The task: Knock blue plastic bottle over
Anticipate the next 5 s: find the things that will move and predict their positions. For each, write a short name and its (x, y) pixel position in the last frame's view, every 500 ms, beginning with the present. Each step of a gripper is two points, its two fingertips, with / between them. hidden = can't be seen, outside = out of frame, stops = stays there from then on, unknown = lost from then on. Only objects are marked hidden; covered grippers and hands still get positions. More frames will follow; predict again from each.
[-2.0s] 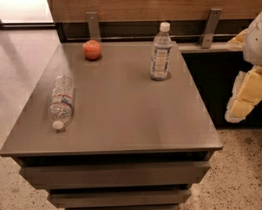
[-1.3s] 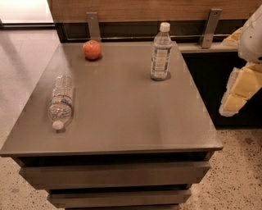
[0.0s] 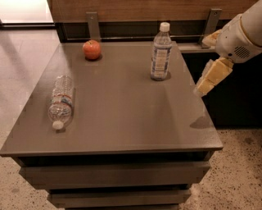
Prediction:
robot gripper with yellow fingers: (198, 94)/(203, 41) (199, 90)/(202, 39) (199, 80)/(198, 32) (193, 73)/(191, 28) (188, 72)/(187, 29) (185, 71)/(184, 31) (182, 71)/(181, 33) (177, 72)/(174, 36) (173, 74)/(169, 39) (170, 74)/(167, 40) (167, 74)/(164, 41)

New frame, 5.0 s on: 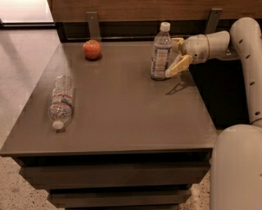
clear plastic bottle with blue label: (161, 53) (161, 53) (161, 53) (161, 54) (162, 50) (162, 45) (161, 40) (158, 39) (156, 38) (156, 42) (158, 47)
robot gripper with yellow fingers: (167, 74)/(164, 41) (165, 74)/(162, 42) (160, 71)/(159, 44) (157, 65)/(158, 48) (156, 60)/(158, 45) (157, 56)/(158, 40) (158, 54)/(158, 35) (156, 52)/(155, 33) (154, 51)/(152, 32) (156, 55)/(150, 36) (159, 59)/(151, 41)

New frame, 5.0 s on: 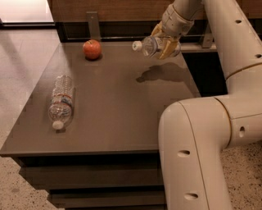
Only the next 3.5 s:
clear plastic bottle with blue label: (158, 47) (158, 54) (156, 61) (156, 65) (156, 68) (156, 71) stops
robot gripper with yellow fingers: (159, 59)/(151, 41) (160, 65)/(149, 48) (158, 71)/(148, 54) (159, 75)/(148, 58) (160, 79)/(148, 62) (164, 83)/(146, 62) (174, 86)/(141, 57) (174, 86)/(141, 56)

